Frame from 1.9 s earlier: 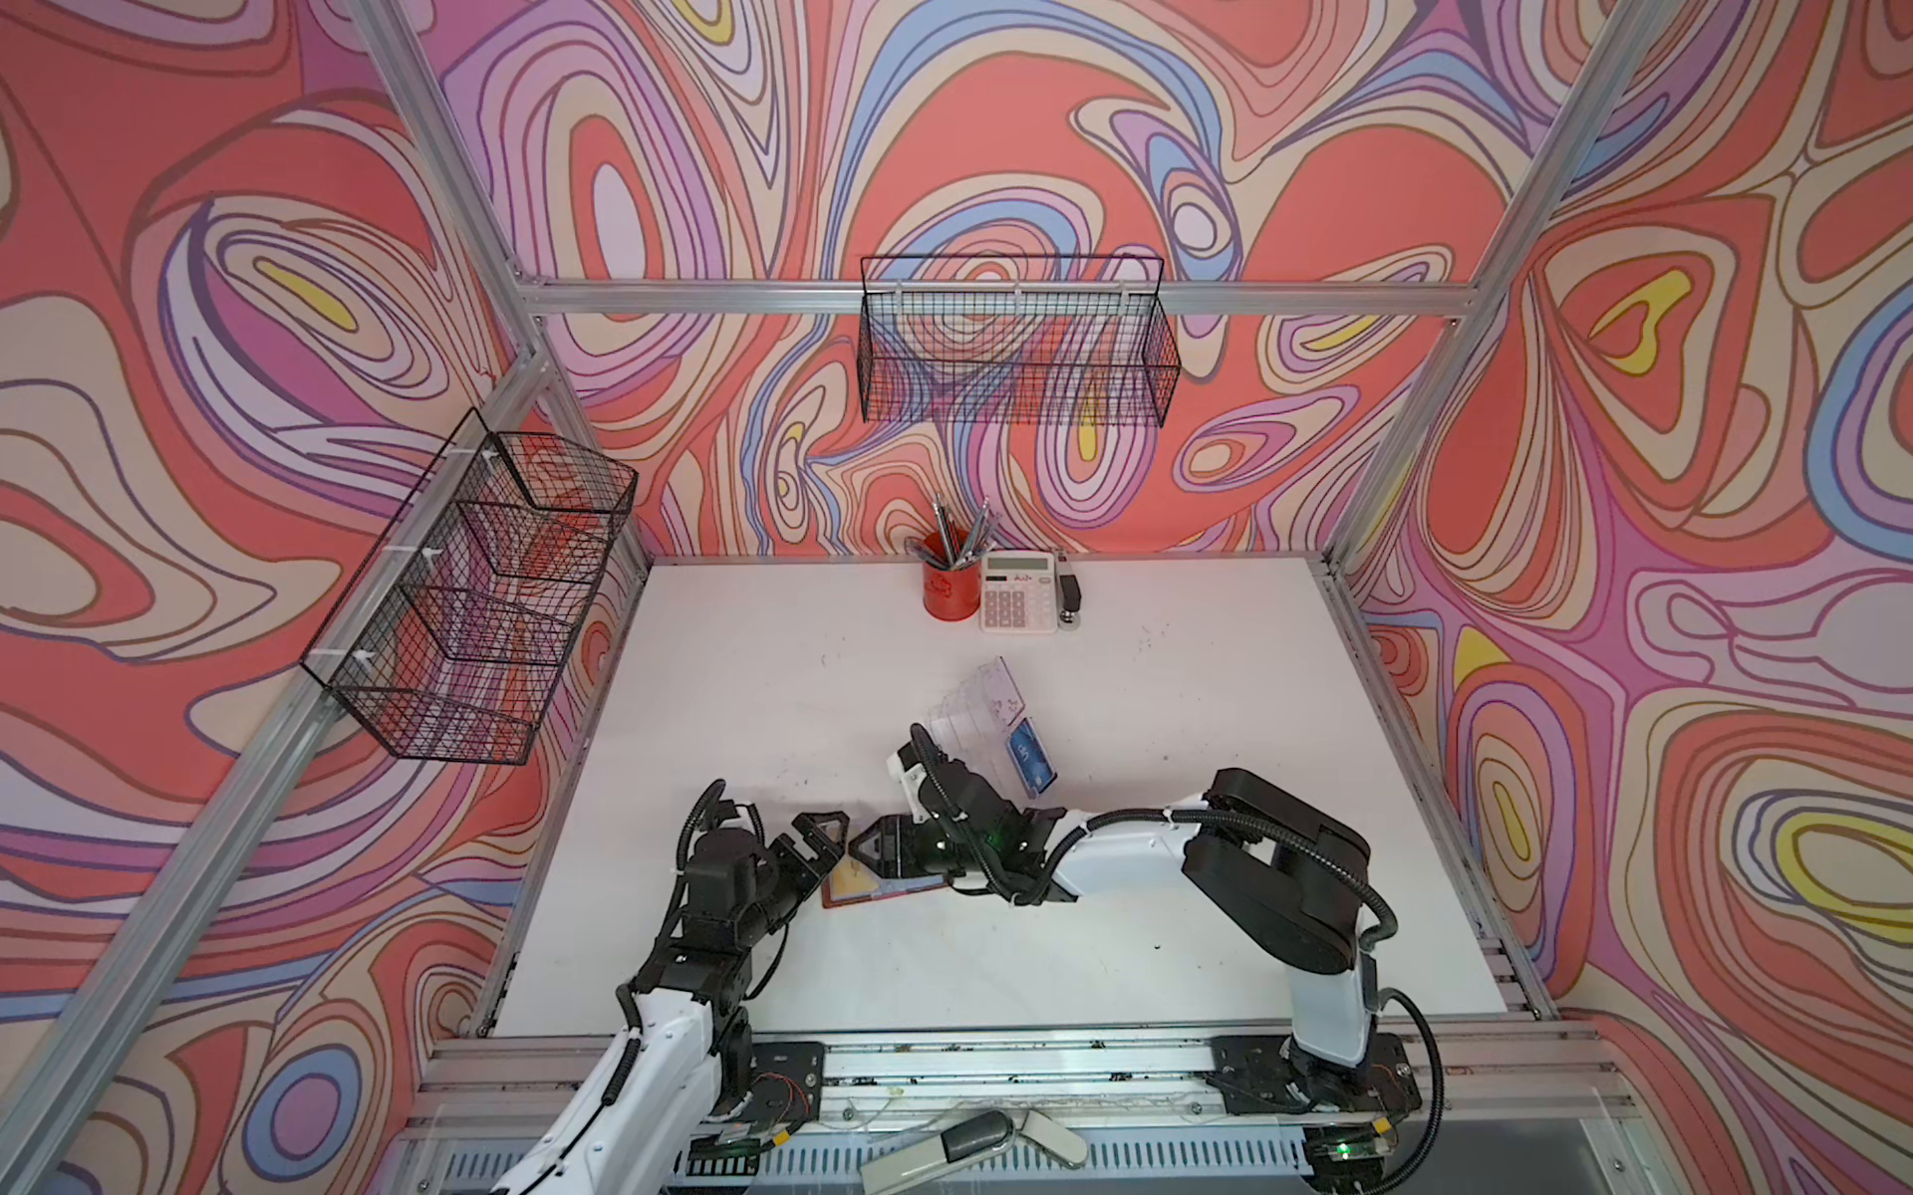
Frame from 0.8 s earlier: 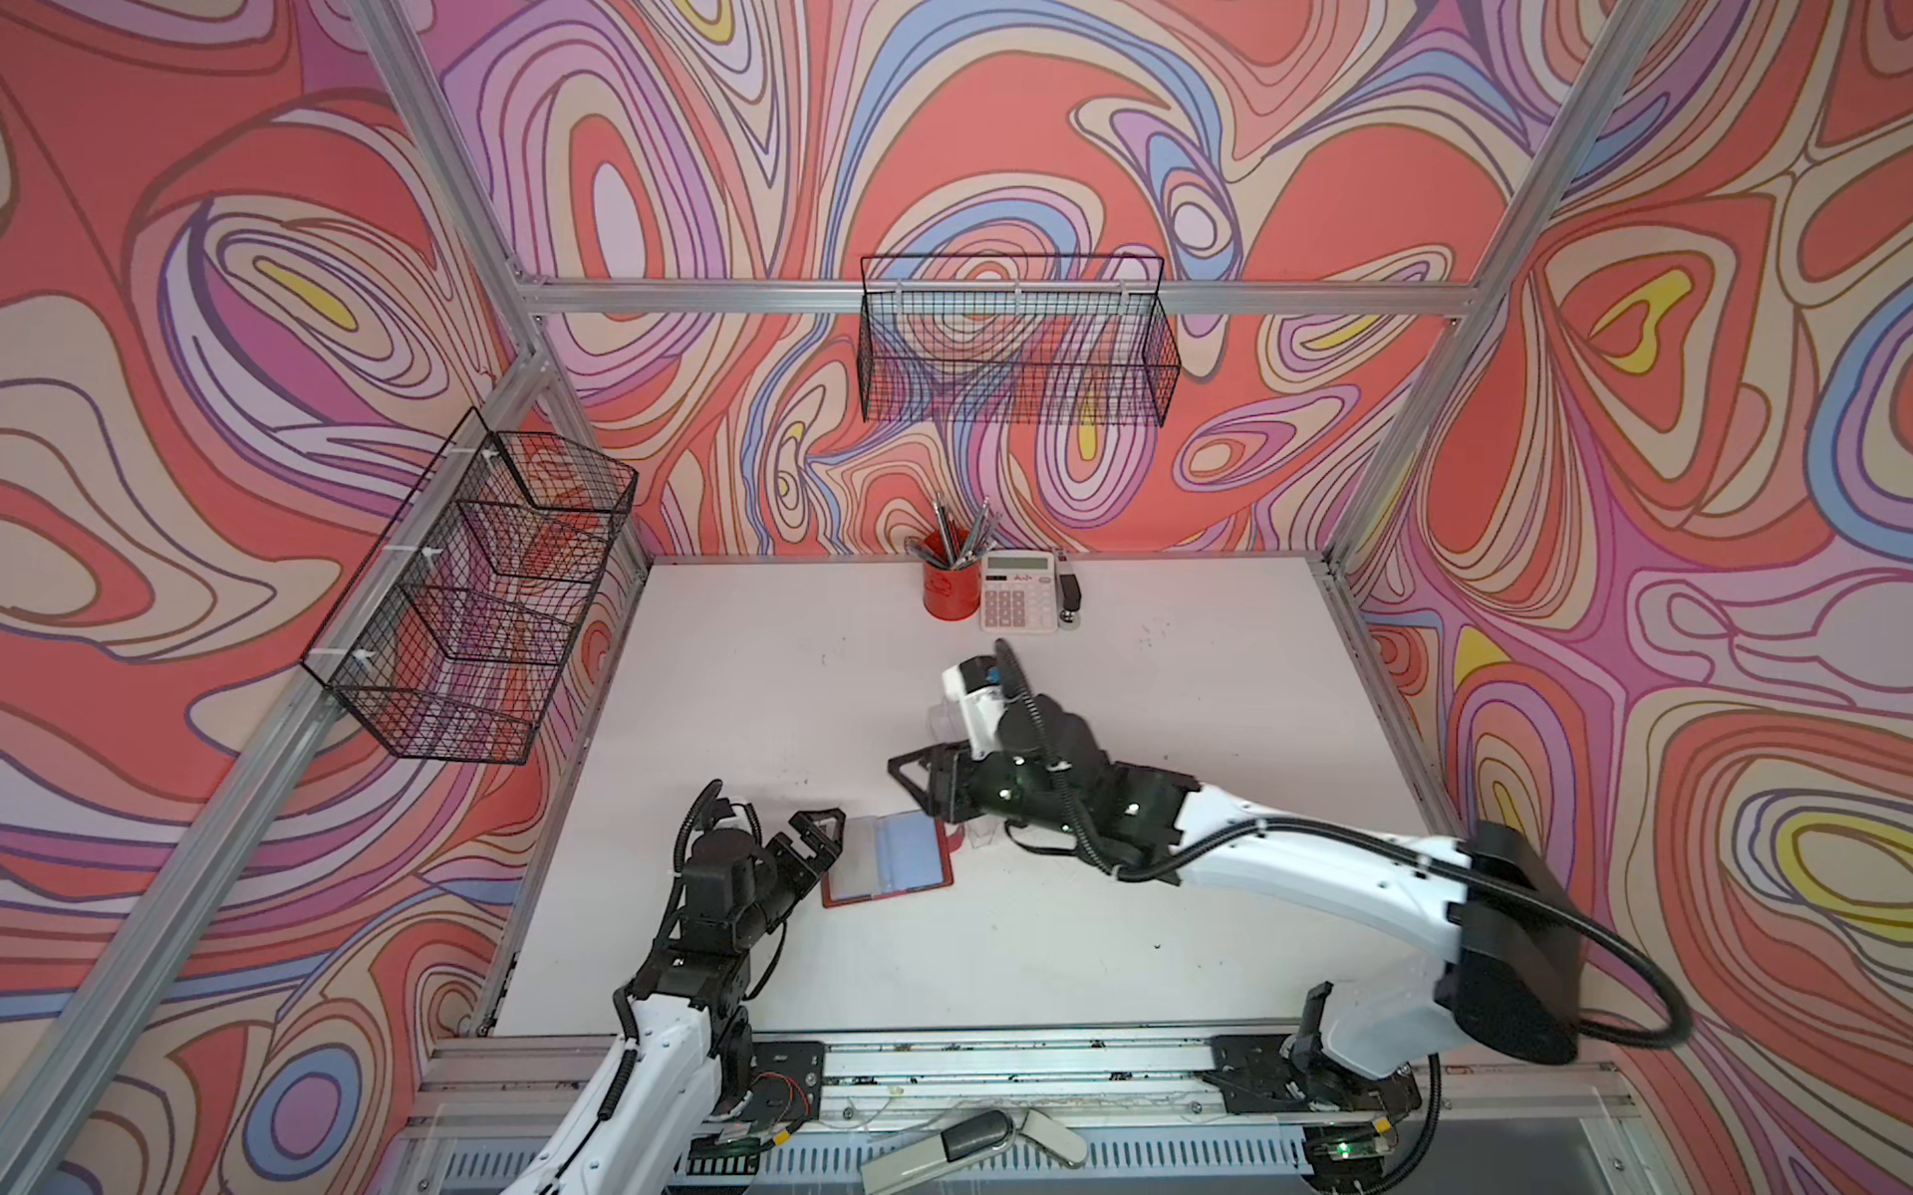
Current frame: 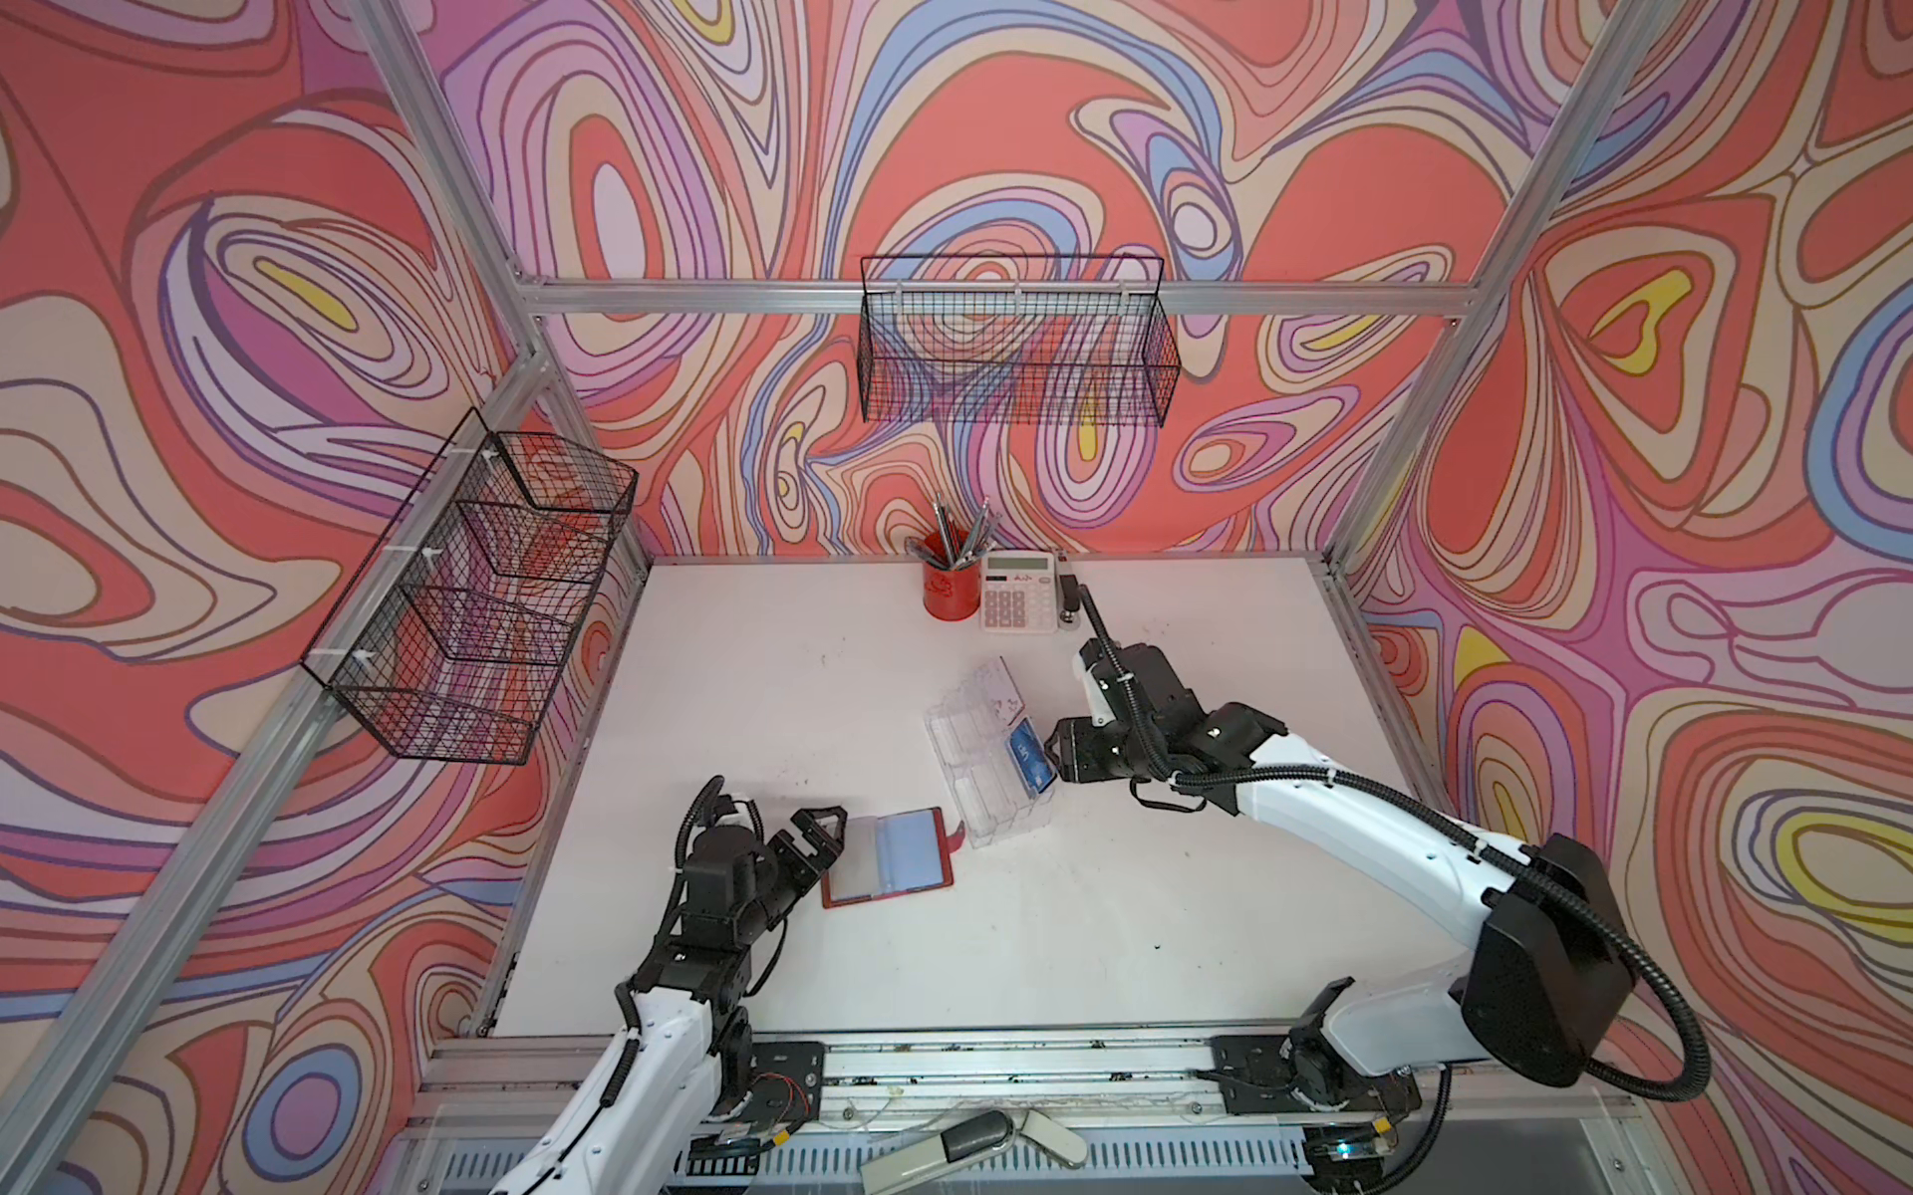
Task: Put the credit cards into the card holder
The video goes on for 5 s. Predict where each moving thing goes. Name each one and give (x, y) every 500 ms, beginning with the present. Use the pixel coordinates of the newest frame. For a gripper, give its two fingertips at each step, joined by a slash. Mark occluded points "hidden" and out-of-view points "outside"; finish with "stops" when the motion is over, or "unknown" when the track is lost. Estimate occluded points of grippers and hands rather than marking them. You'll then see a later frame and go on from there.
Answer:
right gripper: (1049, 741)/(1058, 768) (1037, 746)/(1049, 773) (1029, 753)/(1040, 778) (1023, 756)/(1032, 777) (1019, 753)/(1028, 774) (1017, 750)/(1028, 771) stops

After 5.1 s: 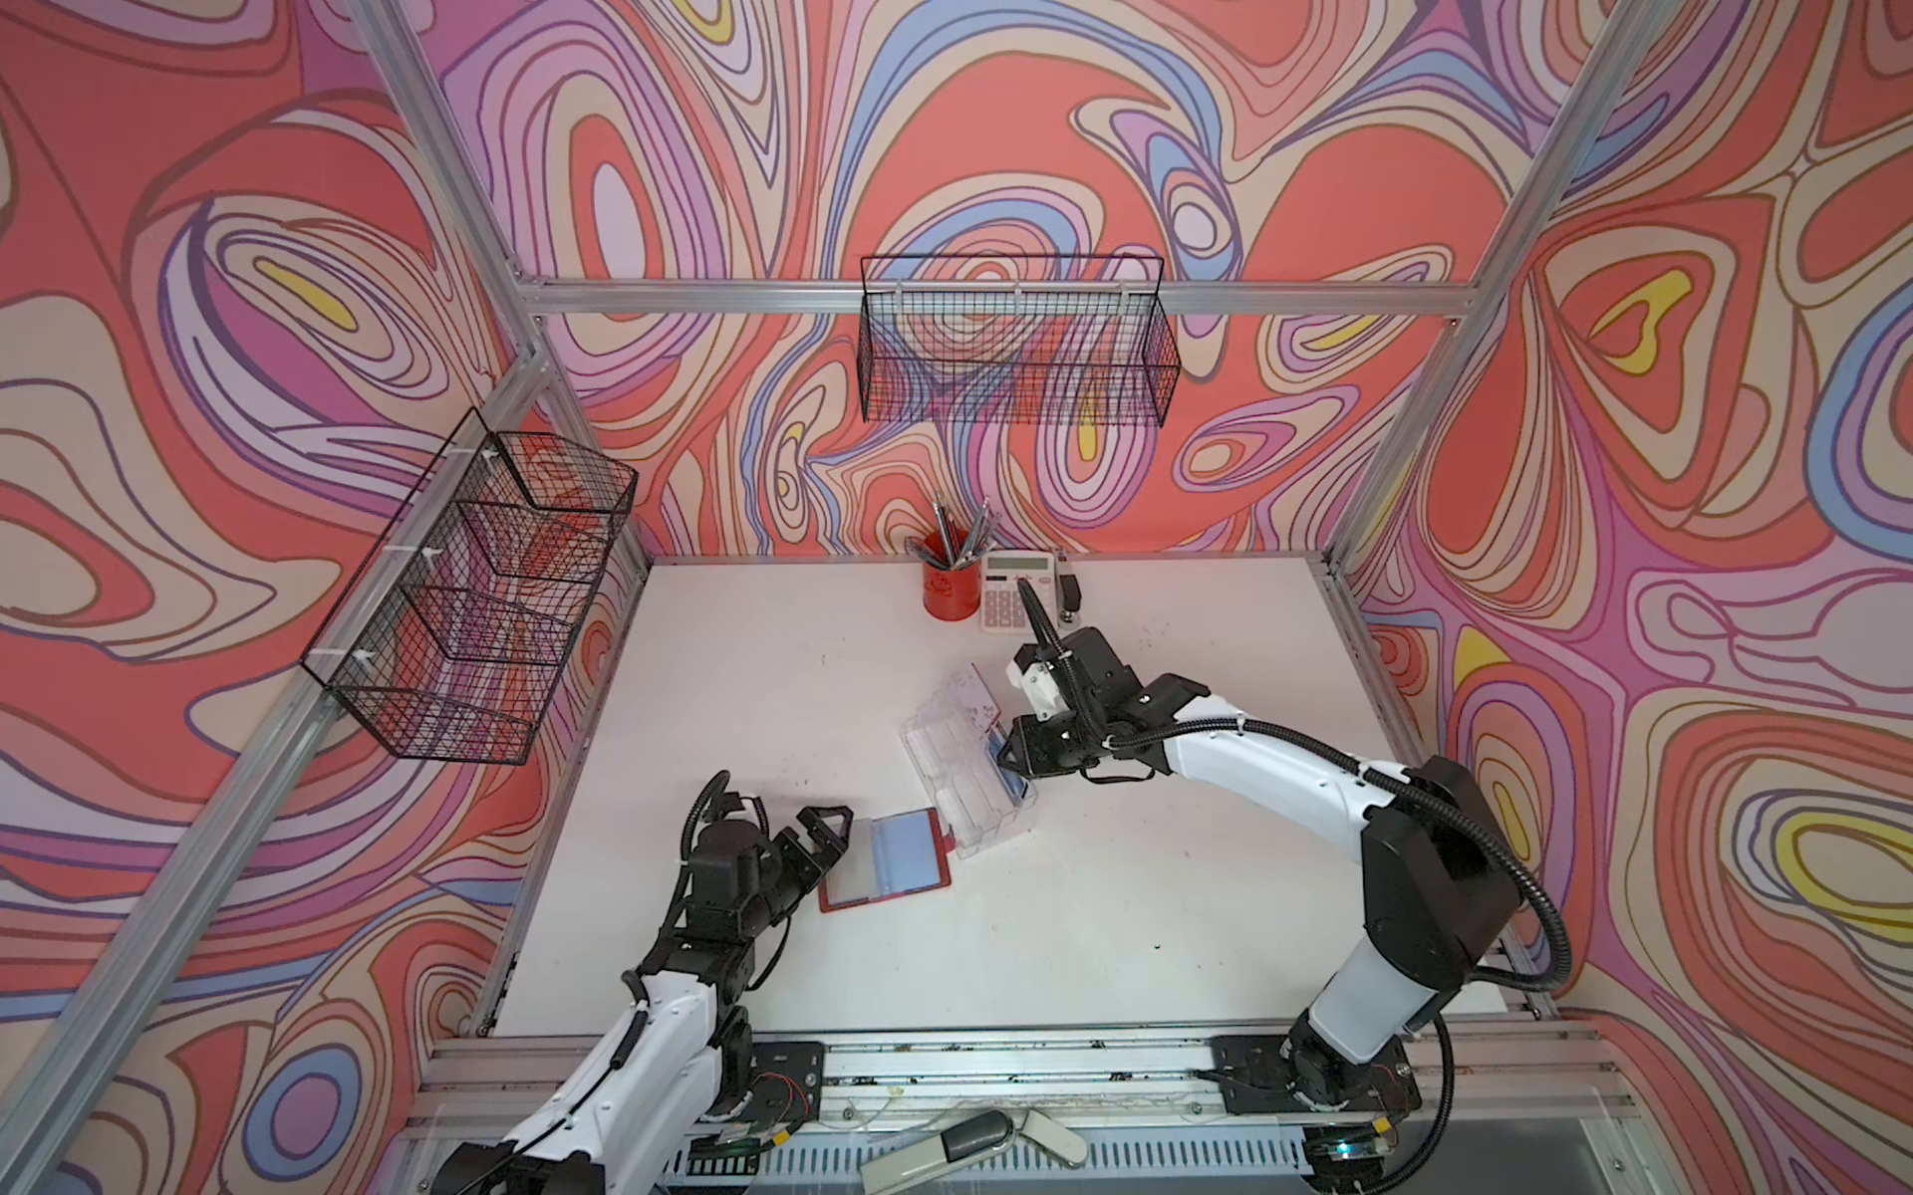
black credit card: (1013, 750) (1019, 747) (969, 776) (919, 804) (879, 830) (881, 841) (882, 847) stops
right gripper: (1007, 744)/(1016, 762) (1022, 738)/(1028, 756) (973, 769)/(979, 786) (924, 800)/(930, 816) (885, 826)/(891, 841) (888, 835)/(893, 850) (888, 841)/(894, 856) stops

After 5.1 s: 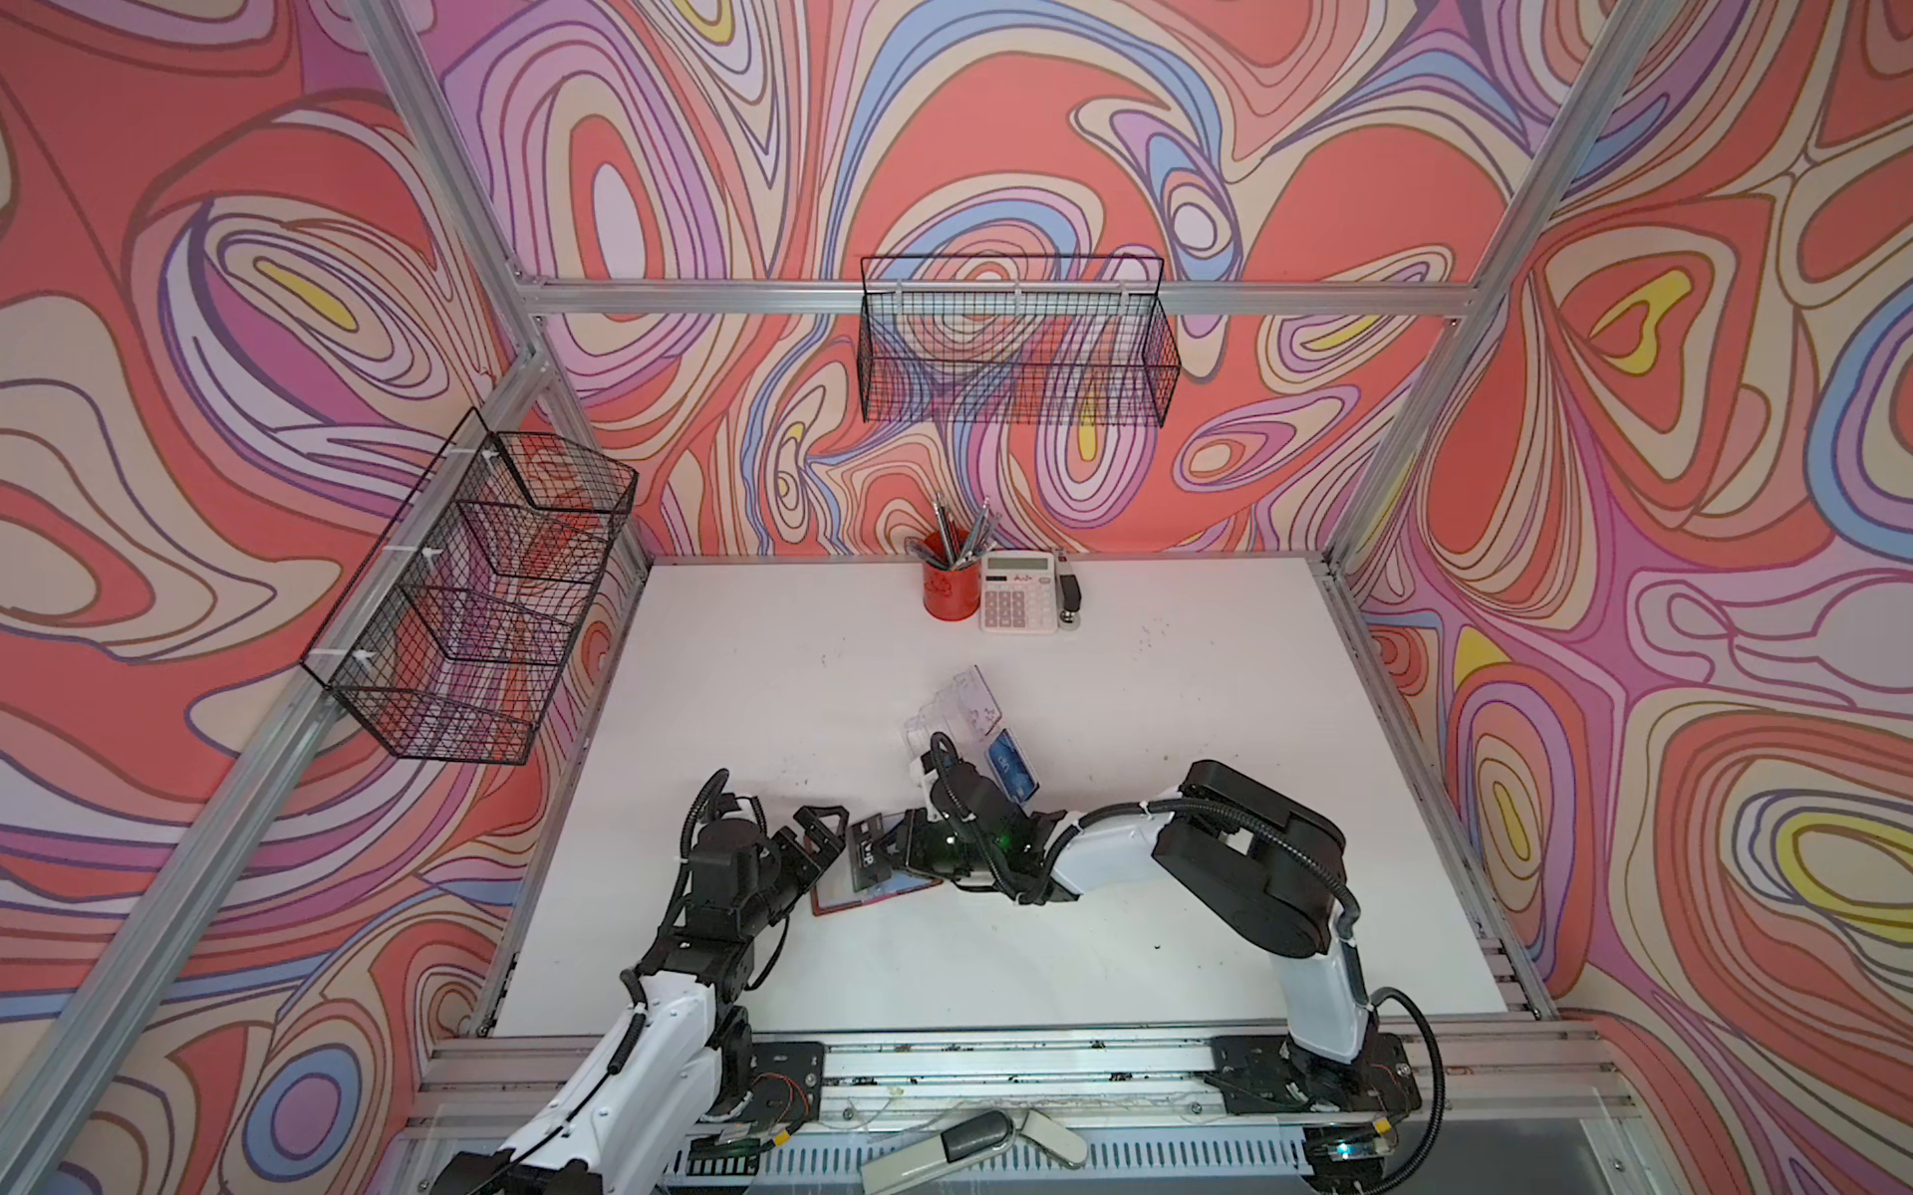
right gripper: (873, 845)/(879, 860) (870, 851)/(876, 866) (879, 845)/(885, 860) (891, 845)/(897, 863) (883, 852)/(890, 870) (869, 860)/(878, 878) (877, 865)/(885, 885) (900, 867)/(905, 892) (922, 869)/(925, 898) stops

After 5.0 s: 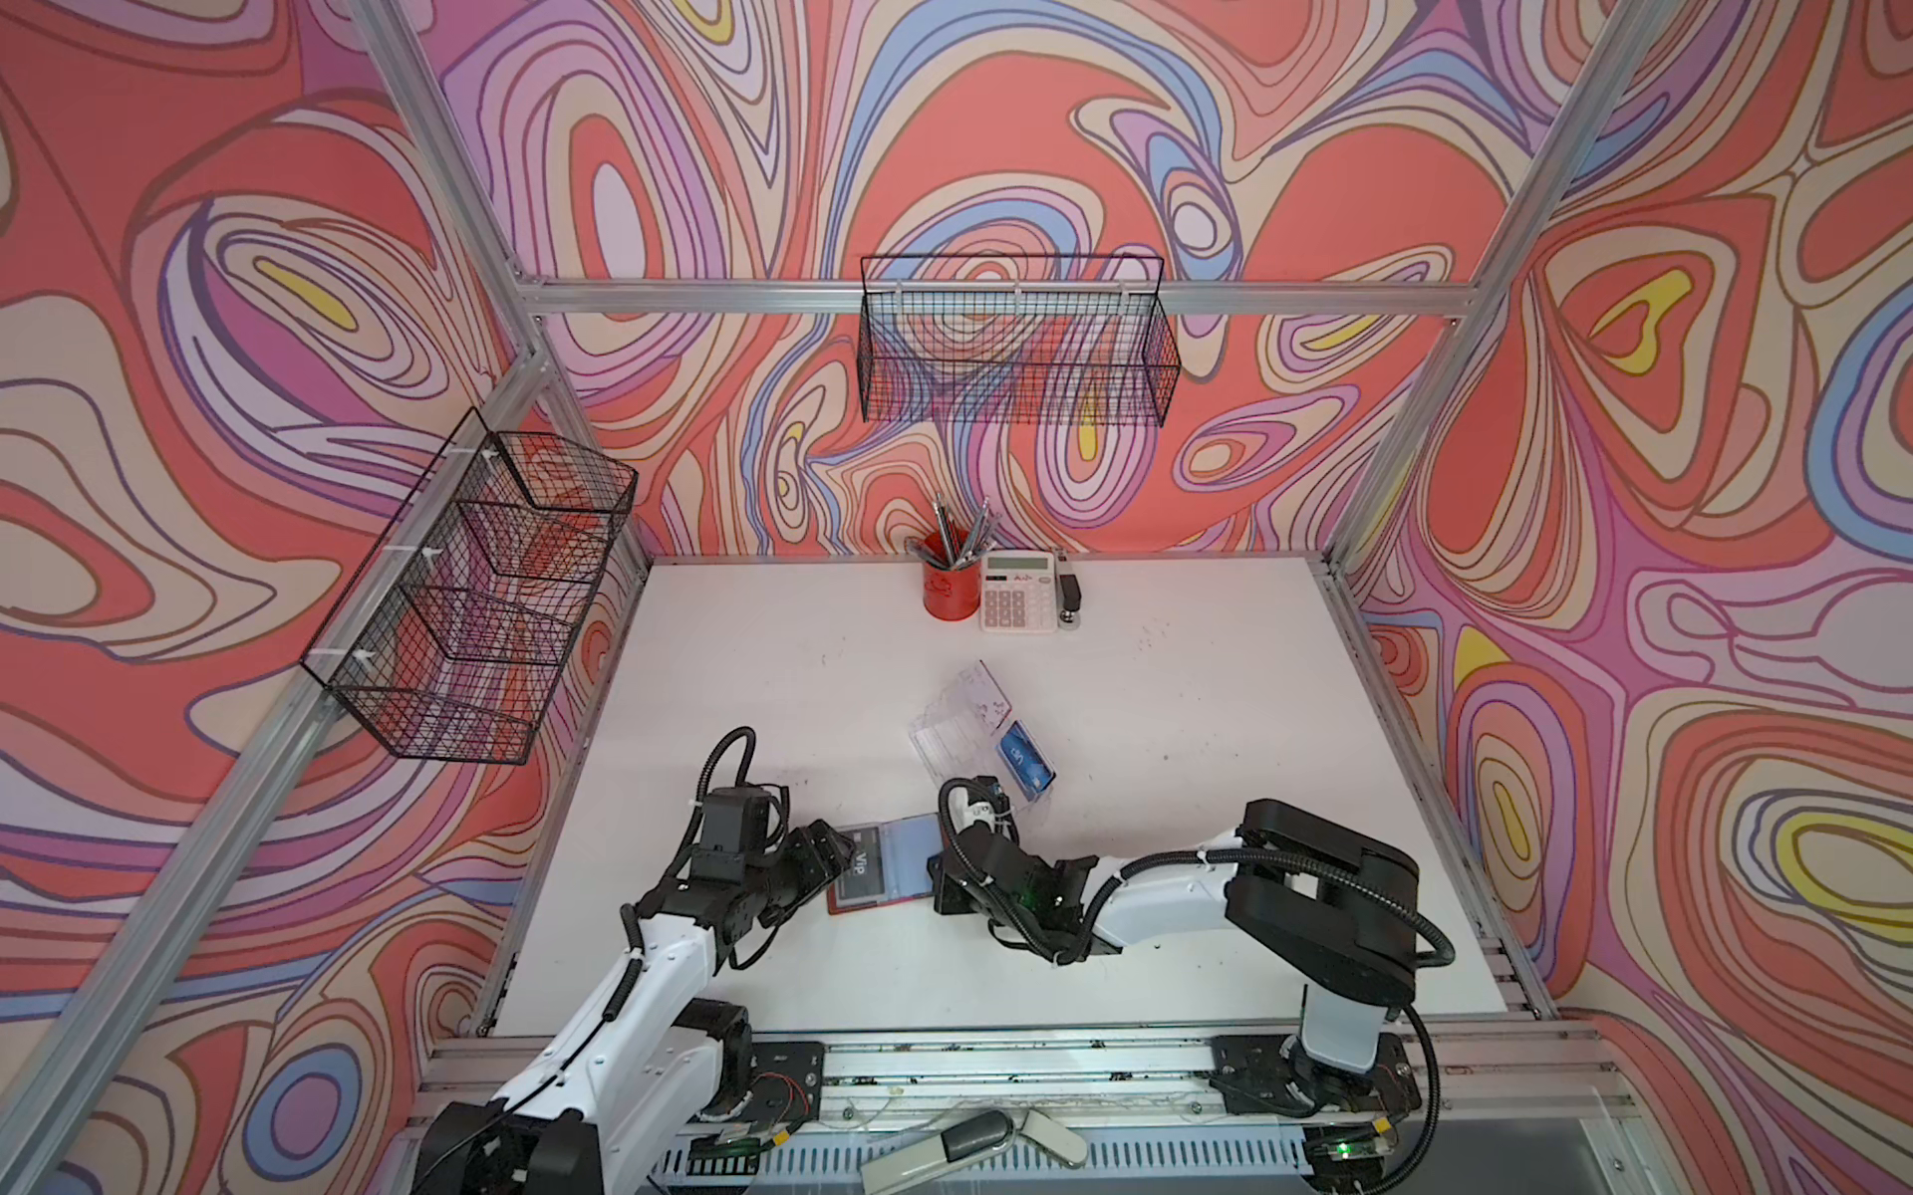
red card holder: (888, 863) (891, 860) (909, 854) (915, 848) (916, 850) stops
left gripper: (852, 845)/(837, 869) (870, 834)/(852, 863) (915, 819)/(897, 845) (930, 828)/(912, 857) (942, 829)/(923, 860) (947, 823)/(927, 852) (945, 804)/(930, 831) (903, 828)/(894, 857) (888, 845)/(882, 872) (898, 840)/(890, 867) (902, 871)/(893, 892)
right gripper: (933, 869)/(936, 902) (930, 866)/(933, 899) (927, 866)/(930, 899) (930, 869)/(930, 902) (946, 868)/(952, 904) (947, 867)/(954, 903) (930, 869)/(933, 905) (945, 866)/(948, 905) (948, 866)/(951, 905) (950, 864)/(956, 905) (971, 824)/(988, 866)

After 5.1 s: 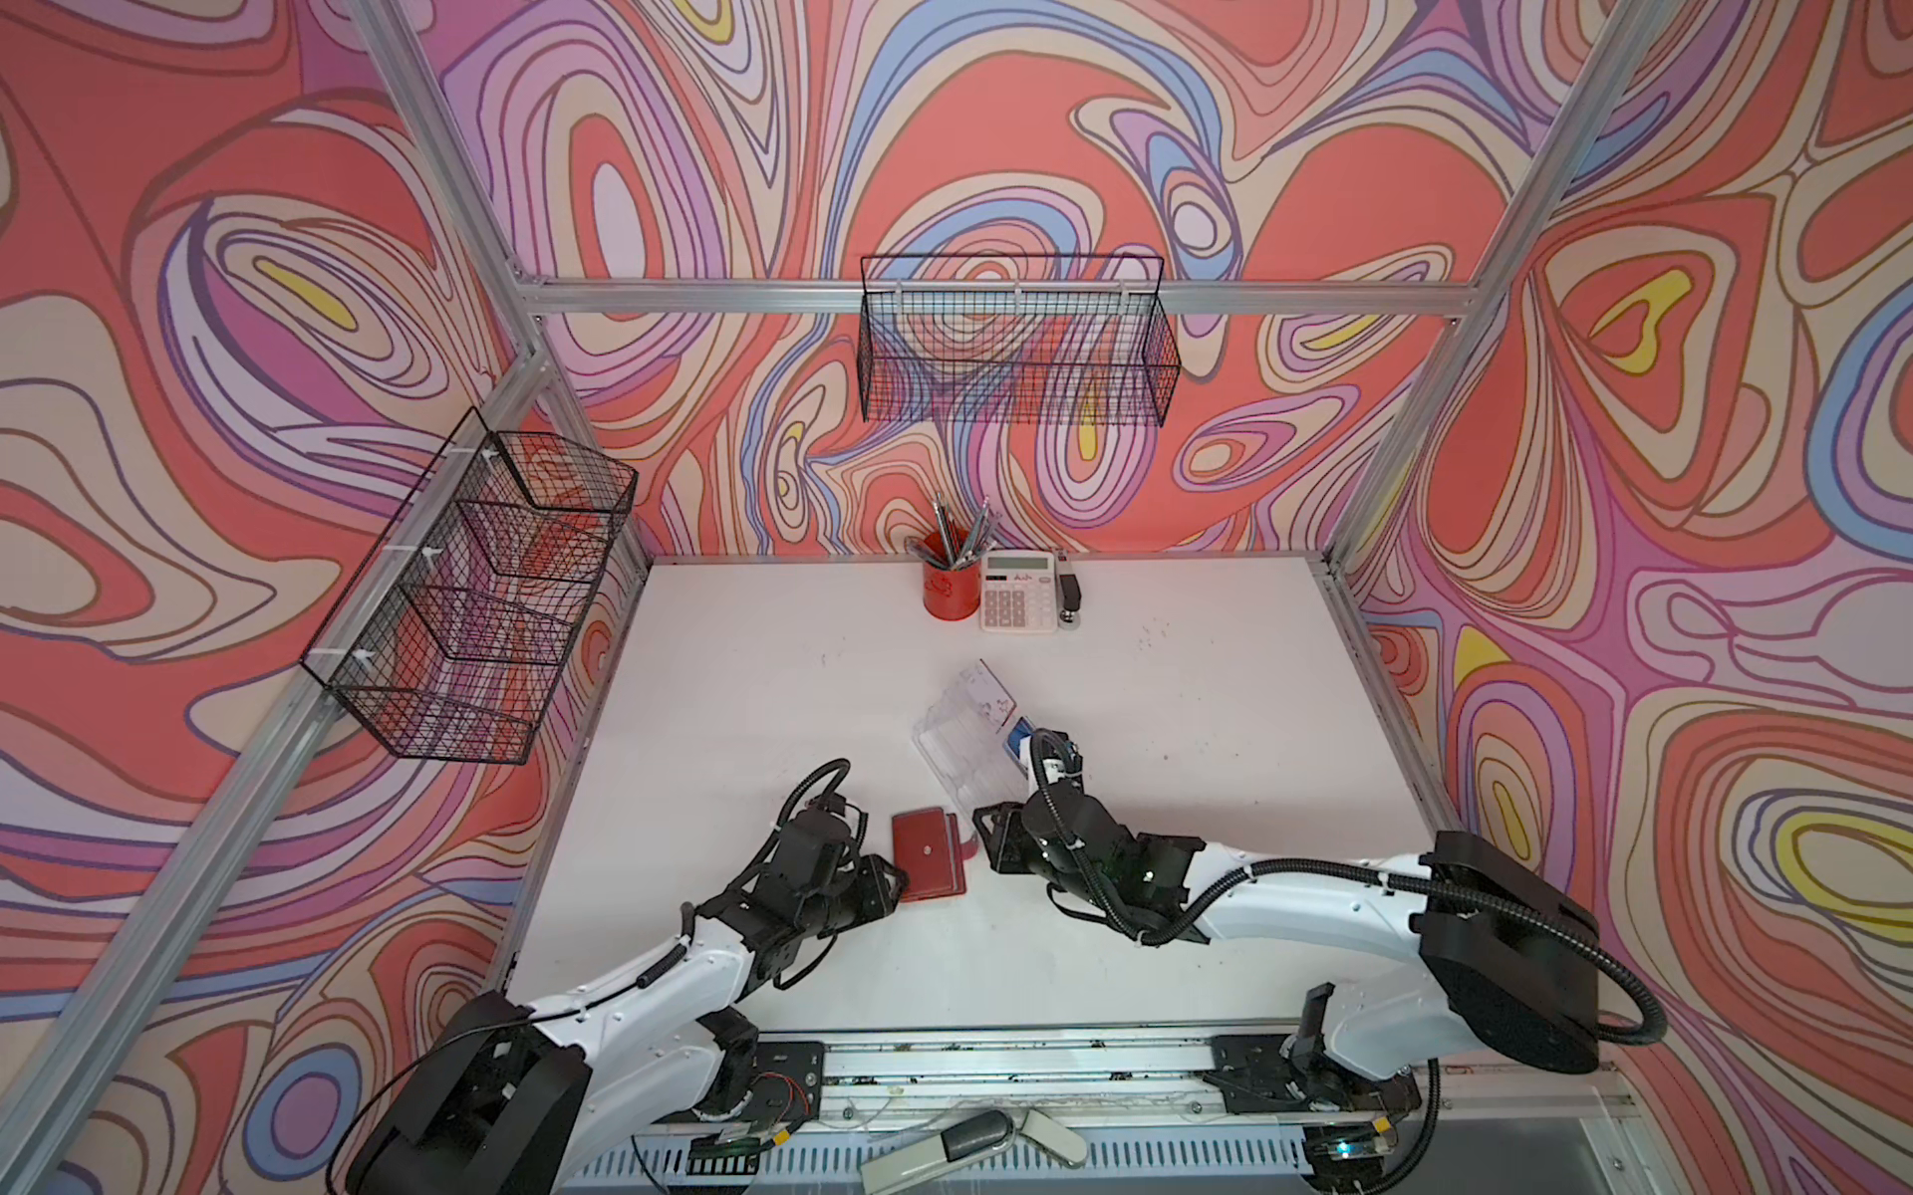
left gripper: (903, 875)/(894, 896) (904, 862)/(895, 886) (909, 854)/(900, 878) (909, 854)/(900, 878) (910, 852)/(901, 876) (913, 845)/(904, 869) stops
right gripper: (974, 819)/(992, 860) (976, 837)/(994, 875) (973, 838)/(985, 874) (976, 836)/(981, 871) (974, 836)/(977, 869) (973, 836)/(976, 870) (969, 836)/(972, 872) (955, 841)/(963, 875) (947, 840)/(955, 873) stops

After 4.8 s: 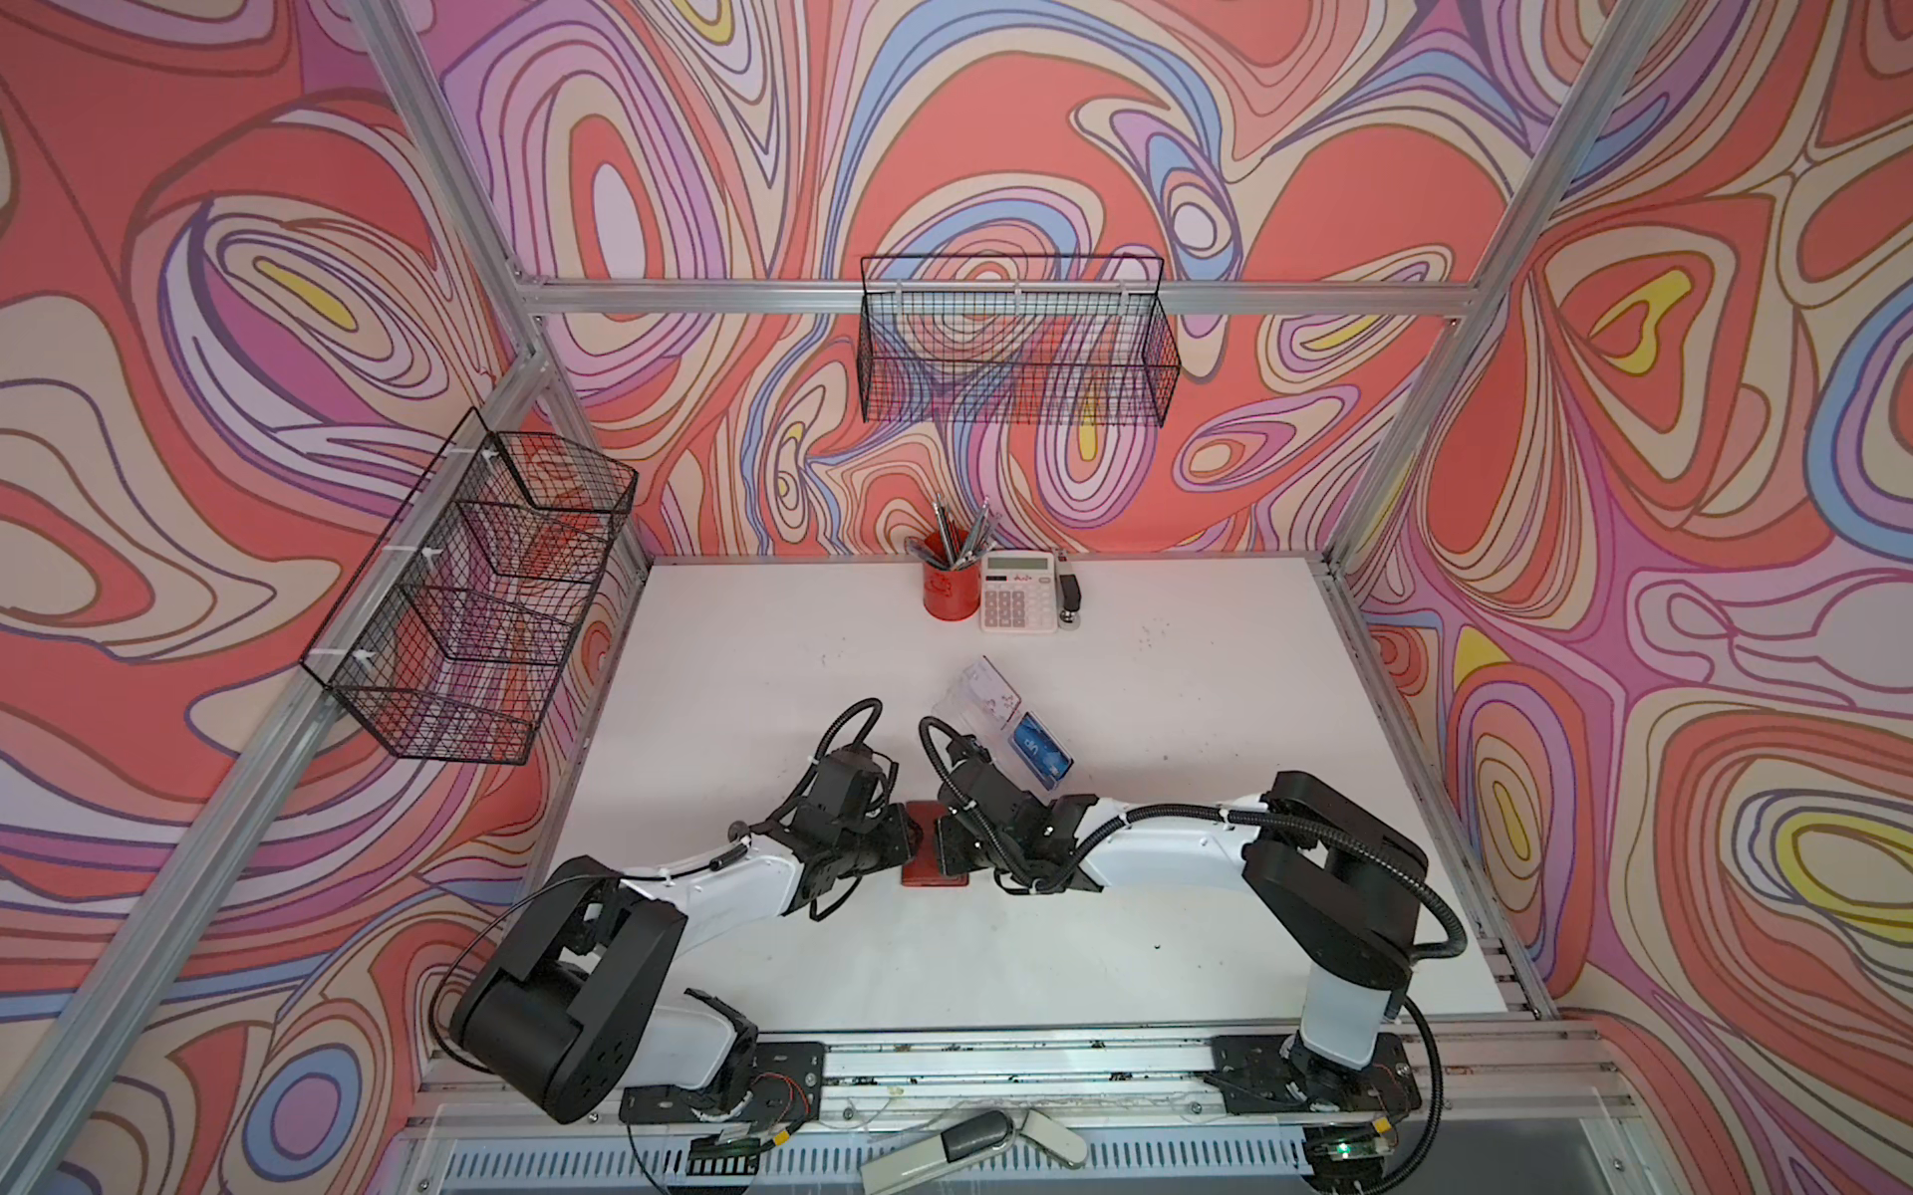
left gripper: (918, 831)/(909, 854) (918, 831)/(909, 854) (918, 831)/(909, 854) (918, 831)/(909, 854) (914, 836)/(905, 860) (892, 838)/(883, 865) (848, 833)/(843, 866) (815, 829)/(816, 866) stops
right gripper: (942, 836)/(948, 869) (936, 834)/(942, 866) (930, 831)/(939, 863) (925, 833)/(936, 863) (920, 836)/(934, 863) (912, 838)/(931, 860) (909, 843)/(933, 856) (909, 849)/(937, 853) stops

